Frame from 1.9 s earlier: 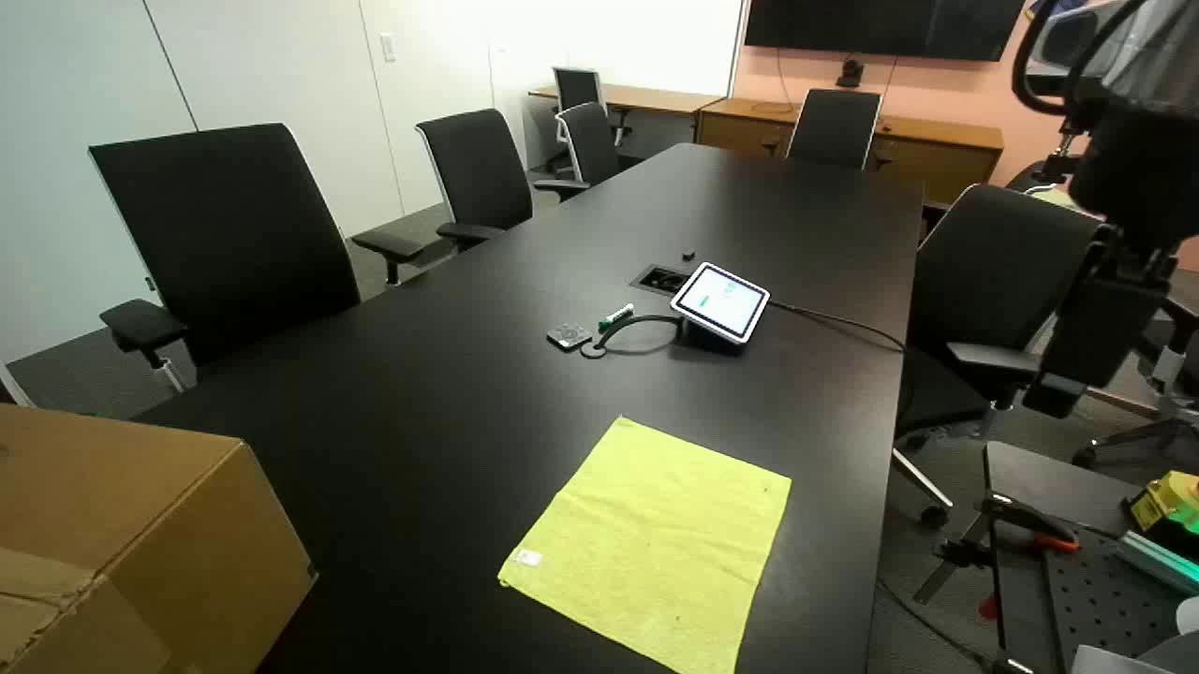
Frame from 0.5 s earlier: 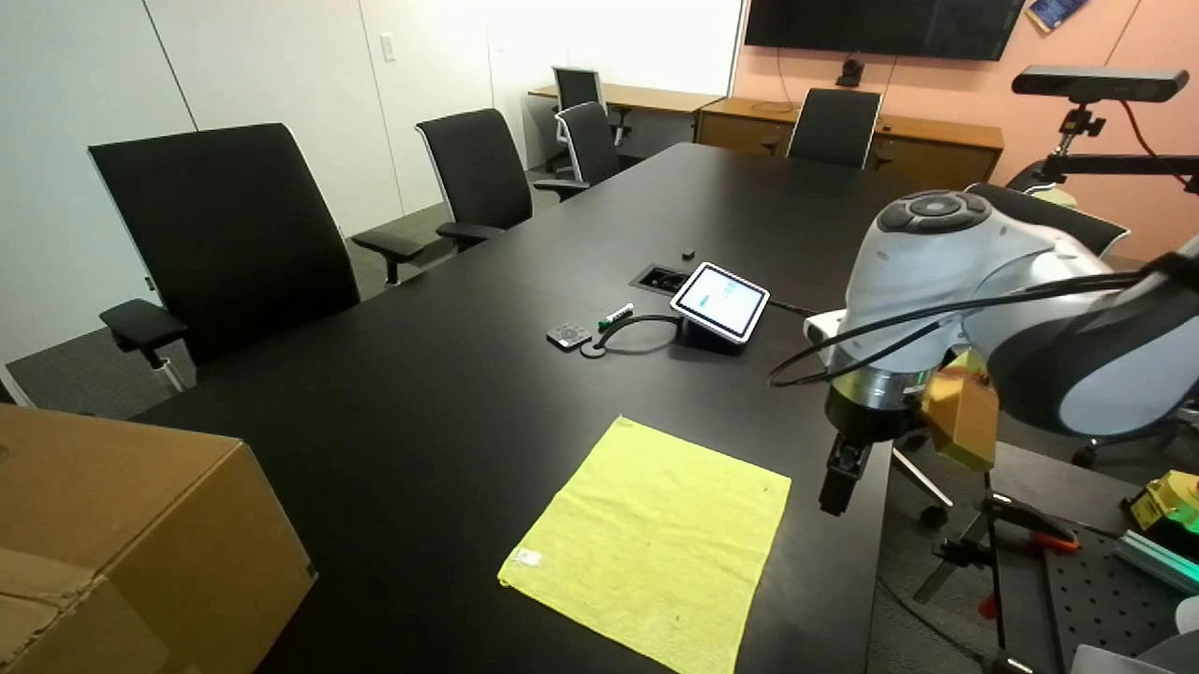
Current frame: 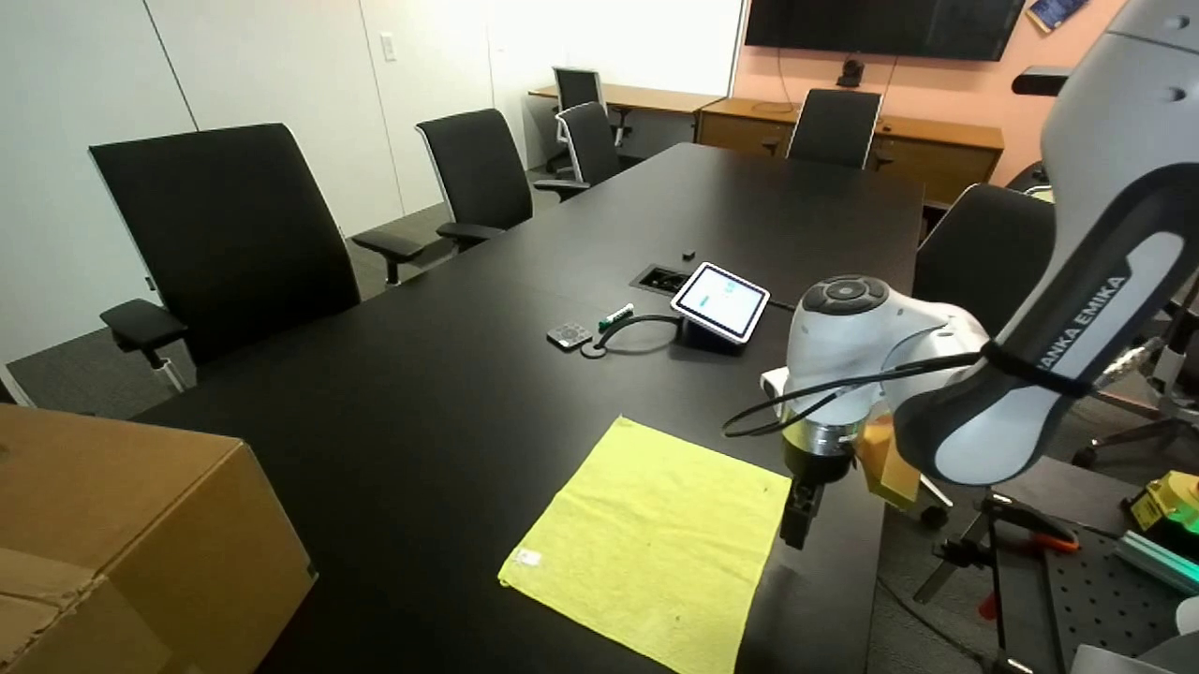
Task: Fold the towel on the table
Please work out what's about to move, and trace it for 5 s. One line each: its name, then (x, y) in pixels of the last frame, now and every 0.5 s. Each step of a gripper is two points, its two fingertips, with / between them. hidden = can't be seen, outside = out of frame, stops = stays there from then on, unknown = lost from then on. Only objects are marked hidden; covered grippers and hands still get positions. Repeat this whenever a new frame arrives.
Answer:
yellow towel: (658, 543) (658, 543) (658, 543) (658, 543) (659, 542) (662, 541) (686, 538) (703, 533) (711, 527) (692, 520) (675, 513)
gripper: (811, 492)/(794, 542) (777, 492)/(763, 538) (760, 470)/(745, 511) (766, 468)/(753, 505) (762, 473)/(753, 503) (759, 495)/(757, 504) (781, 503)/(781, 503) (817, 490)/(816, 491) (782, 454)/(781, 455) (721, 416)/(719, 417) (681, 416)/(679, 417)

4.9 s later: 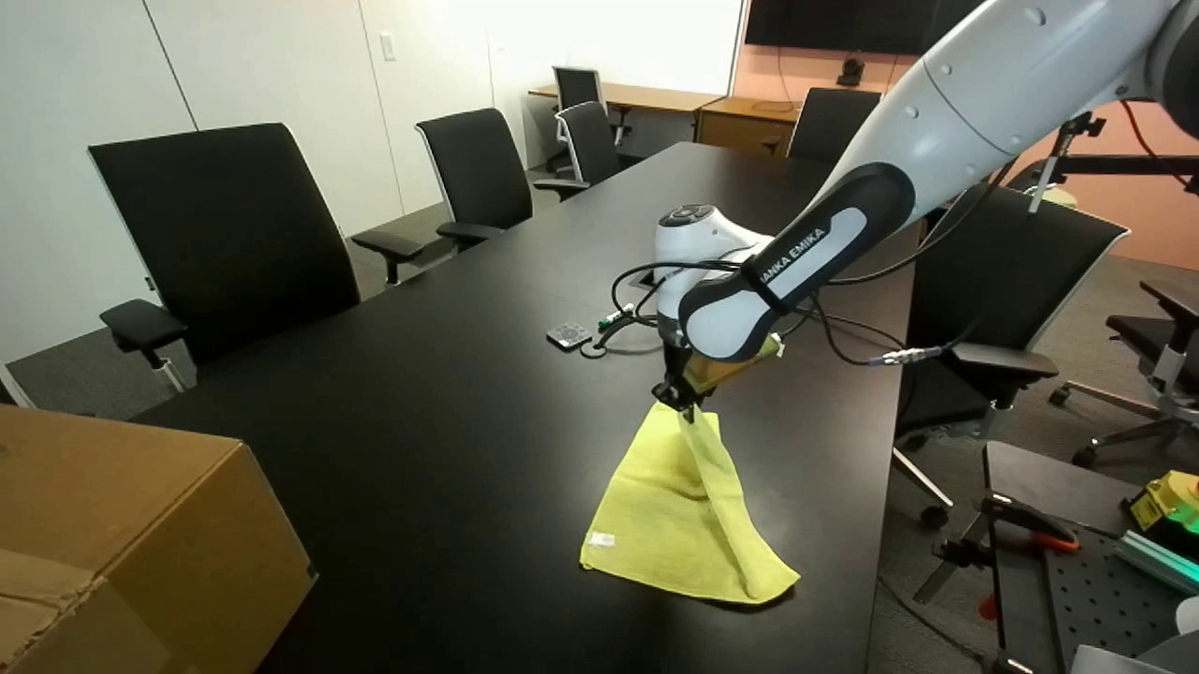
yellow towel: (678, 515) (669, 507) (668, 507) (667, 507) (667, 507) (667, 507) (667, 507) (667, 507) (667, 507) (666, 505) (661, 498)
gripper: (694, 416)/(692, 417) (659, 406)/(648, 409) (678, 411)/(639, 421) (753, 487)/(704, 517) (781, 553)/(743, 603) (777, 558)/(758, 619) (772, 556)/(759, 615) (767, 550)/(755, 607) (756, 542)/(743, 597) (752, 546)/(741, 587) (738, 549)/(736, 558)

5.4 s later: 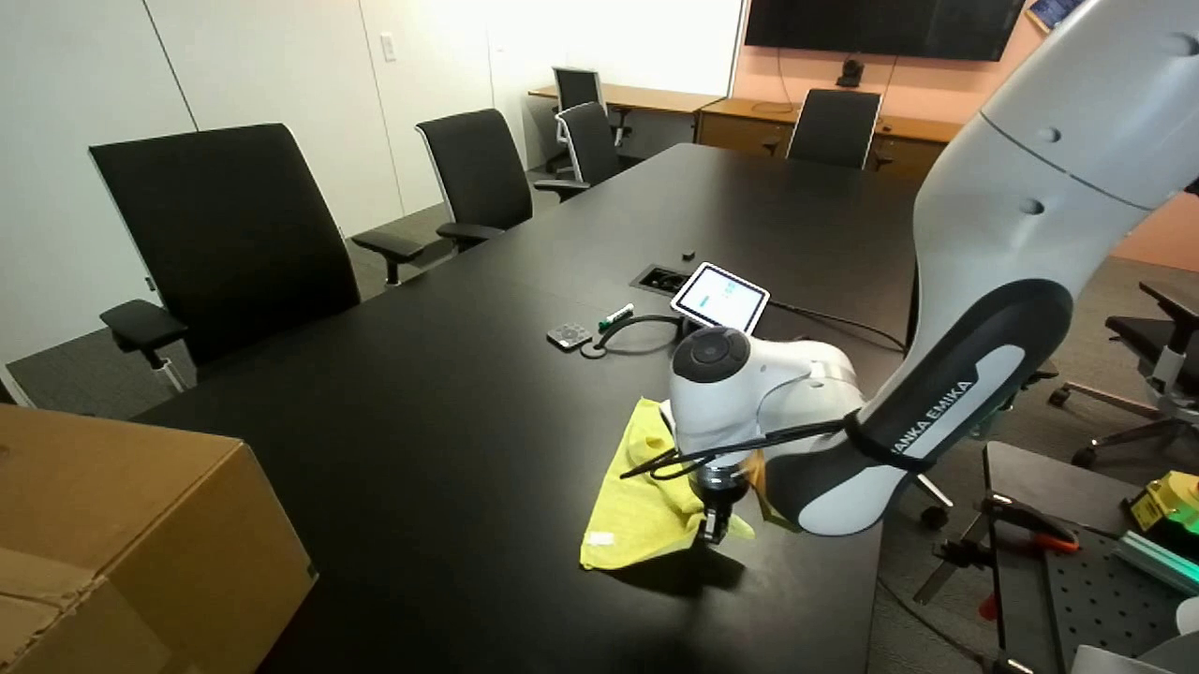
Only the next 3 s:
yellow towel: (658, 492) (637, 483) (616, 487) stops
gripper: (721, 519)/(720, 523) (664, 454)/(663, 459) (619, 453)/(614, 476) (633, 422)/(609, 471) (713, 394)/(674, 442) (800, 344)/(752, 393) (926, 277)/(877, 329)

